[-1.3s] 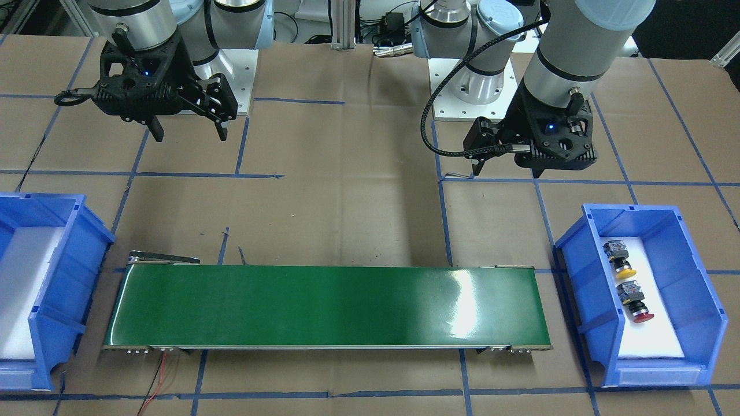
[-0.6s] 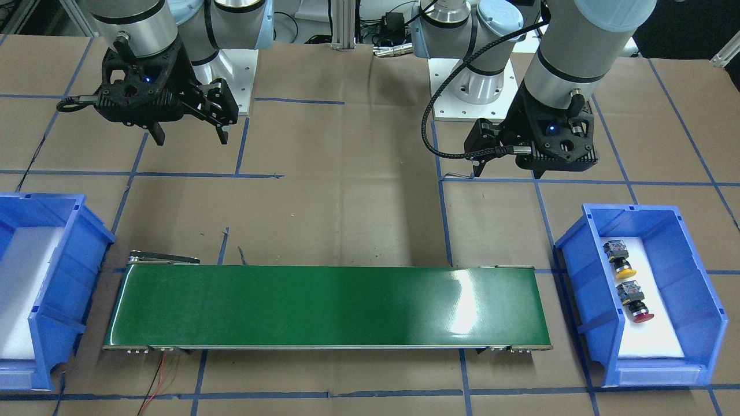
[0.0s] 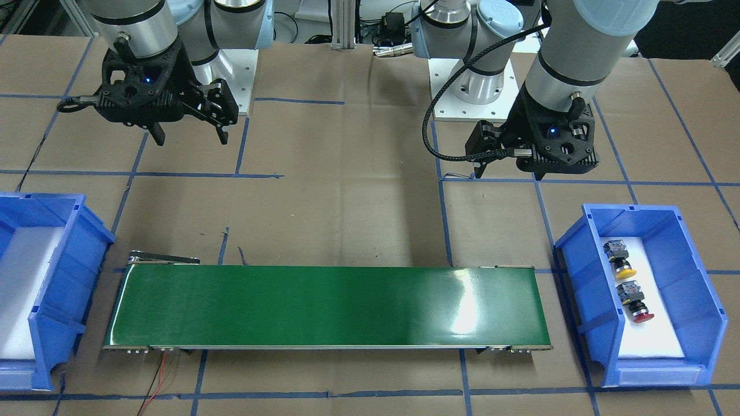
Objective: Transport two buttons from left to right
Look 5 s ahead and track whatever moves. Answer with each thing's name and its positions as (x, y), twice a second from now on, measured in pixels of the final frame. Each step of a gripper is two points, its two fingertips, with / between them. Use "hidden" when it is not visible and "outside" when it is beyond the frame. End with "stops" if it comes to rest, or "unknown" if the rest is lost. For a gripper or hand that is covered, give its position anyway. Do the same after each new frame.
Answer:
yellow push button: (620, 259) (620, 259) (620, 259) (620, 259) (620, 259) (620, 259) (620, 259) (620, 259) (626, 258) (633, 258) (652, 260)
robot's left gripper: (533, 177)/(479, 176) (565, 185)/(512, 185) (638, 195)/(588, 194) (690, 210)/(644, 211) (682, 227)/(639, 228) (666, 246)/(625, 248) (645, 261)/(606, 262) (634, 265)/(598, 266) (626, 268)/(607, 268) (633, 267)/(619, 267) (673, 257)/(657, 257)

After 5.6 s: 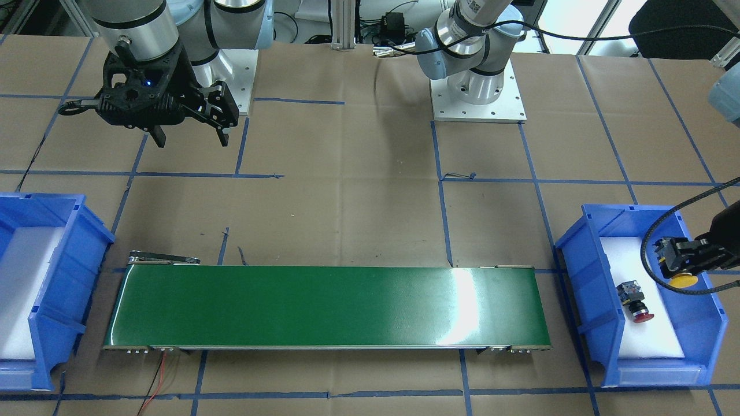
yellow push button: (676, 262) (600, 279) (524, 295) (502, 301) (483, 306) (465, 311) (453, 311) (441, 311) (429, 311) (418, 311) (407, 311)
robot's left gripper: (682, 271)/(665, 271) (623, 293)/(603, 293) (534, 305)/(516, 306) (491, 314)/(474, 315) (482, 319)/(465, 320) (496, 318)/(460, 322) (529, 306)/(478, 312) (579, 307)/(522, 312) (653, 317)/(597, 316) (716, 313)/(663, 307) (725, 310)/(675, 305)

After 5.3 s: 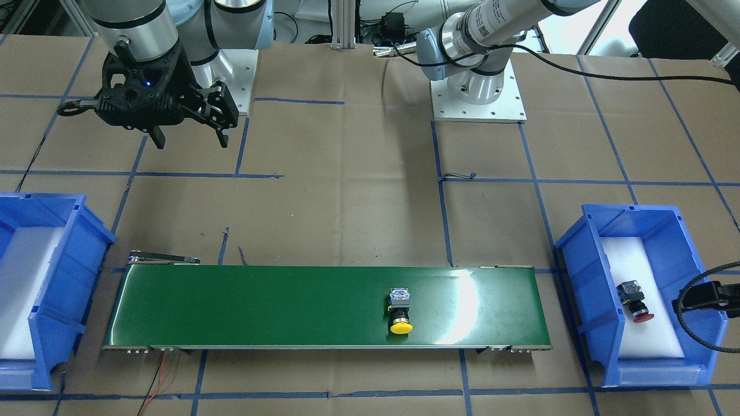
yellow push button: (400, 311) (389, 311) (378, 311) (366, 311) (355, 311) (344, 311) (333, 311) (320, 311) (308, 311) (296, 311) (283, 311)
red push button: (635, 302) (635, 302) (635, 302) (636, 301) (638, 300) (640, 299) (641, 297) (639, 293) (638, 289) (611, 292) (558, 302)
robot's left gripper: (725, 311)/(676, 307) (700, 311)/(654, 309) (673, 305)/(631, 304) (660, 305)/(619, 305) (653, 305)/(616, 306) (641, 306)/(624, 306) (661, 293)/(643, 293) (704, 276)/(684, 275) (690, 284)/(668, 284) (604, 294)/(581, 295) (544, 299)/(522, 300)
robot's right gripper: (224, 145)/(166, 146) (224, 147)/(166, 147) (224, 148)/(167, 149) (224, 149)/(167, 149) (224, 148)/(167, 149) (224, 148)/(167, 149) (224, 148)/(167, 149) (224, 148)/(167, 149) (224, 153)/(166, 153) (225, 199)/(167, 199) (225, 232)/(168, 233)

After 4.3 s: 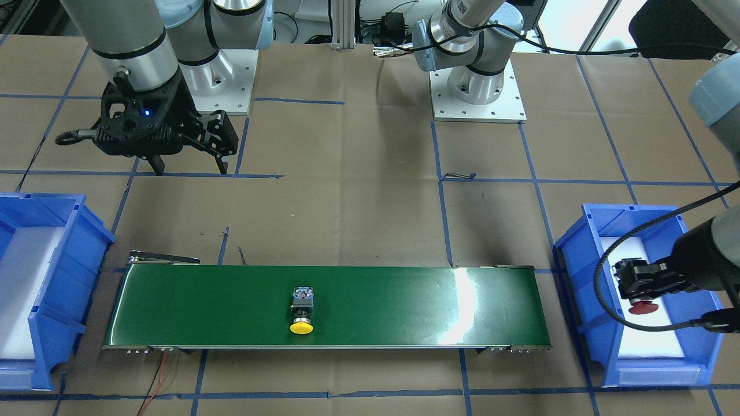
yellow push button: (302, 311) (289, 311) (276, 311) (264, 311) (250, 311) (237, 311) (225, 311) (212, 311) (156, 297) (97, 283) (24, 254)
red push button: (637, 287) (583, 297) (530, 308) (491, 315) (480, 316) (469, 317) (457, 317) (445, 317) (433, 317) (422, 317) (410, 317)
robot's left gripper: (646, 292)/(623, 293) (570, 294)/(547, 295) (520, 310)/(499, 311) (501, 321)/(482, 322) (506, 320)/(474, 322) (528, 298)/(478, 302) (541, 242)/(486, 245) (533, 199)/(477, 201) (532, 197)/(477, 199) (528, 187)/(474, 189) (529, 185)/(475, 187)
robot's right gripper: (223, 173)/(165, 173) (225, 220)/(168, 221) (226, 242)/(169, 243) (231, 260)/(175, 262) (235, 269)/(182, 270) (238, 284)/(186, 285) (239, 309)/(189, 310) (237, 312)/(190, 312) (205, 316)/(183, 315) (128, 295)/(104, 294) (12, 267)/outside

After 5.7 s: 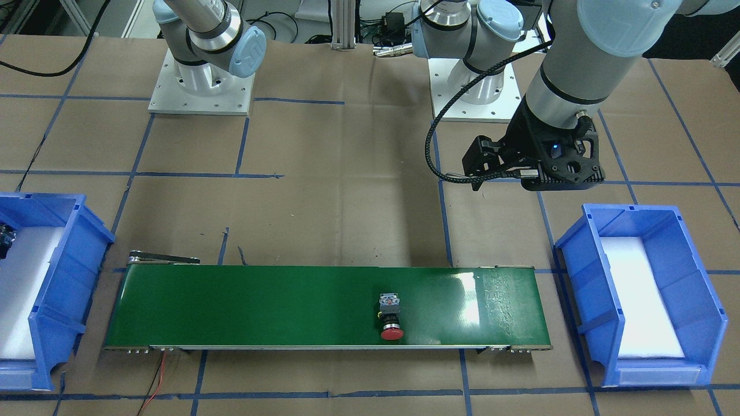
yellow push button: (2, 245) (21, 249) (41, 253) (43, 252) (45, 251) hidden hidden hidden hidden hidden hidden
red push button: (391, 317) (378, 317) (365, 317) (351, 317) (338, 317) (324, 317) (311, 317) (298, 317) (285, 317) (272, 317) (259, 317)
robot's right gripper: outside (35, 259)/(16, 260) (50, 259)/(31, 260) (50, 255)/(30, 256) (50, 252)/(3, 254) (4, 238)/outside (29, 244)/outside (173, 254)/(107, 250) (205, 259)/(142, 257) (183, 270)/(122, 266) (187, 269)/(128, 265)

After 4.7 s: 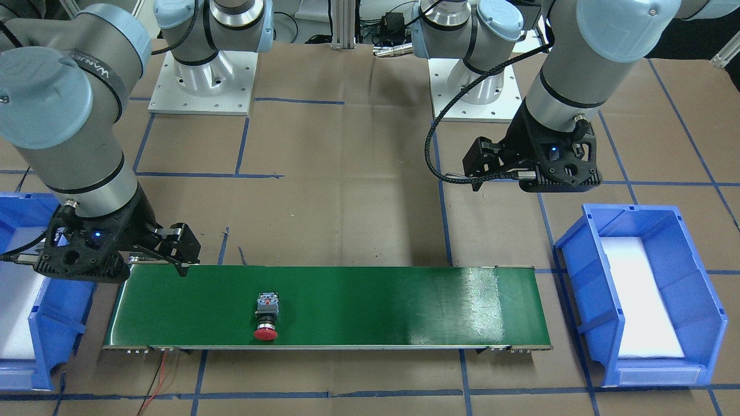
red push button: (267, 317) (254, 317) (240, 317) (227, 316) (214, 316) (202, 316) (163, 308) (86, 289) (46, 287) (23, 294) (1, 300)
robot's right gripper: (183, 271)/(122, 266) (190, 267)/(132, 263) (195, 268)/(139, 264) (214, 291)/(162, 288) (219, 313)/(169, 311) (222, 322)/(174, 320) (204, 310)/(179, 310) (124, 290)/(100, 288) outside outside (7, 304)/outside

